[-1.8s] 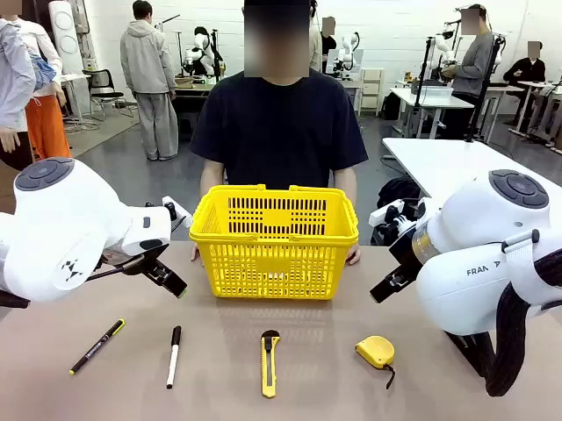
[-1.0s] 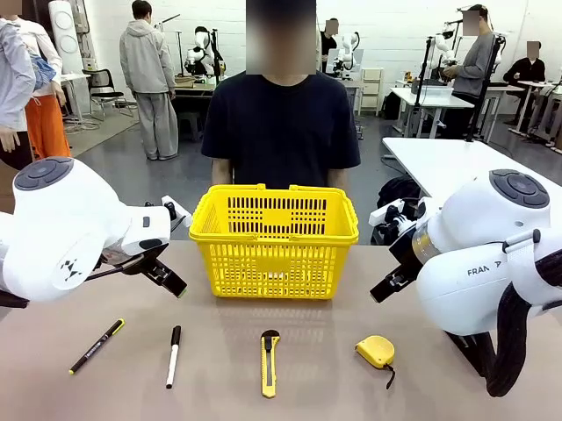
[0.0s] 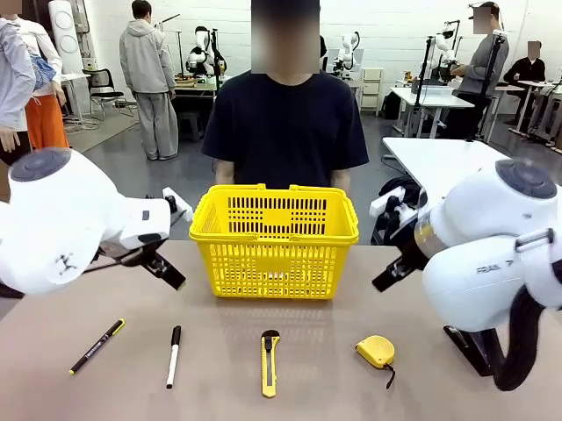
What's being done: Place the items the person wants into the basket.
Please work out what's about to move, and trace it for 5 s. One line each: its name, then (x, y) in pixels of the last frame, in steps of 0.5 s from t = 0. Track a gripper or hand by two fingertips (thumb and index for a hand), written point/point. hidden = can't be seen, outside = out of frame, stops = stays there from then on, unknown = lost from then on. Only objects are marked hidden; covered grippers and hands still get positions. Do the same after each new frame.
hand on the left: outside outside outside outside outside outside outside outside outside (174, 132)/(166, 114) (171, 174)/(162, 186)
robot's left gripper: (179, 288)/(152, 267) (148, 217)/(115, 188) (133, 173)/(96, 141) (132, 173)/(96, 141) (66, 123)/(53, 119) outside outside outside outside stops
robot's right gripper: (404, 268)/(375, 288) (463, 190)/(423, 218) (504, 191)/(460, 225) (505, 189)/(461, 224) (541, 173)/(525, 188) outside outside outside outside outside outside

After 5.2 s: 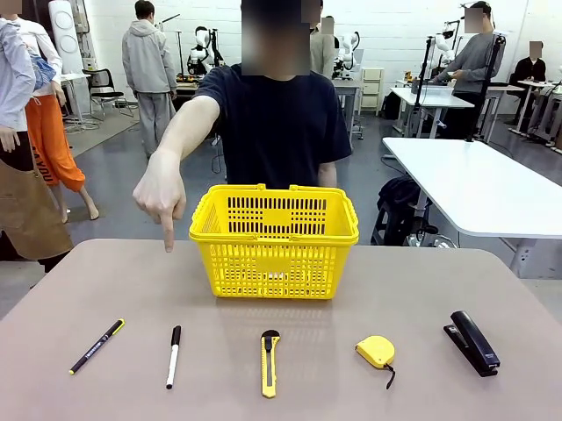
hand on the left: (177, 218)/(169, 251) (175, 221)/(167, 254) (176, 220)/(169, 254) (178, 216)/(171, 250) (180, 212)/(173, 246) (182, 212)/(175, 246) (182, 212)/(175, 246) (181, 215)/(173, 247) (179, 218)/(171, 249) (172, 213)/(165, 239) (192, 208)/(184, 212)
robot's left gripper: outside outside outside outside (73, 284)/(25, 262) (113, 297)/(64, 281) (109, 294)/(59, 278) (133, 310)/(81, 299) (177, 323)/(126, 318) (182, 347)/(132, 345) (184, 357)/(136, 355)

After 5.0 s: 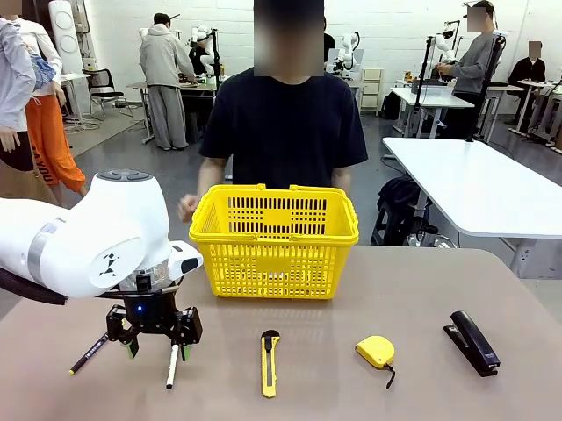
white marker with black cap: (174, 357) (174, 357) (174, 357) (174, 357) (174, 357) (170, 357) (153, 336) (108, 290) (85, 270) (85, 270) (125, 250)
robot's left gripper: (184, 357)/(136, 355) (179, 367)/(133, 364) (183, 367)/(137, 365) (172, 370)/(153, 369) (170, 367)/(163, 366) (170, 366)/(164, 366) (165, 359)/(159, 358) (98, 295)/(91, 294) (83, 280)/(76, 279) (83, 280)/(76, 279) (106, 259)/(101, 257)

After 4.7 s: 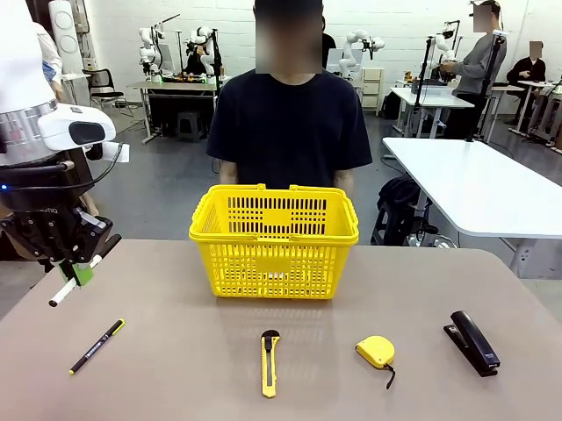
white marker with black cap: (85, 270) (152, 237) (220, 204) (229, 204) (233, 207) (241, 212) (254, 223) (257, 239) (257, 261) (256, 272) (256, 272)
robot's left gripper: (83, 280)/(76, 279) (146, 234)/(142, 231) (209, 210)/(208, 207) (220, 210)/(219, 206) (221, 210)/(220, 207) (231, 217)/(230, 215) (246, 228)/(244, 225) (247, 244)/(246, 242) (252, 252)/(245, 238) (252, 252)/(245, 238) (253, 248)/(244, 230)

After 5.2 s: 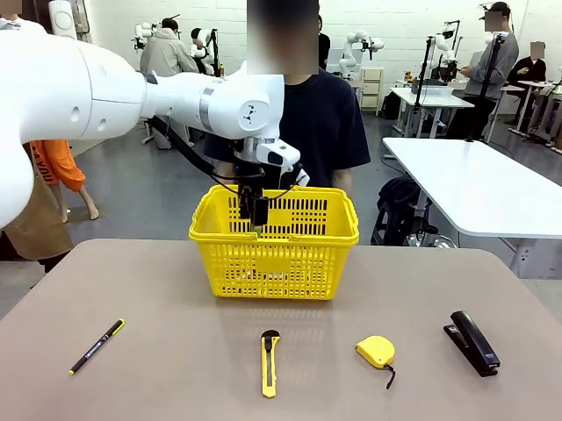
robot's left gripper: (254, 237)/(245, 219) (254, 200)/(242, 181) (212, 210)/(197, 191) (154, 223)/(138, 203) (158, 225)/(142, 205) (157, 222)/(141, 202) (57, 176)/(76, 159) outside outside outside outside

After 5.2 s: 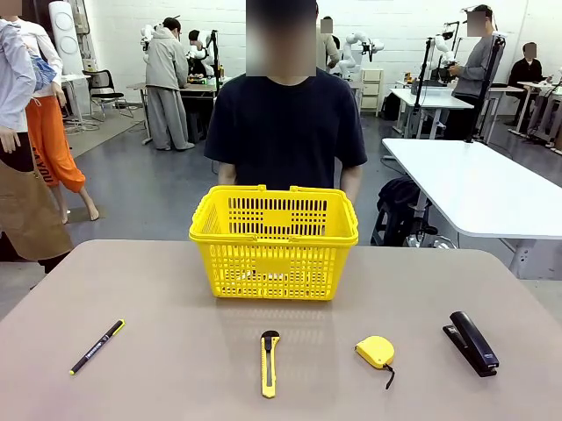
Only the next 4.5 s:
hand on the right: outside outside outside (383, 166)/(382, 174) (477, 158)/(486, 168) (451, 227)/(464, 254) (447, 220)/(463, 248) (445, 216)/(462, 247) stops

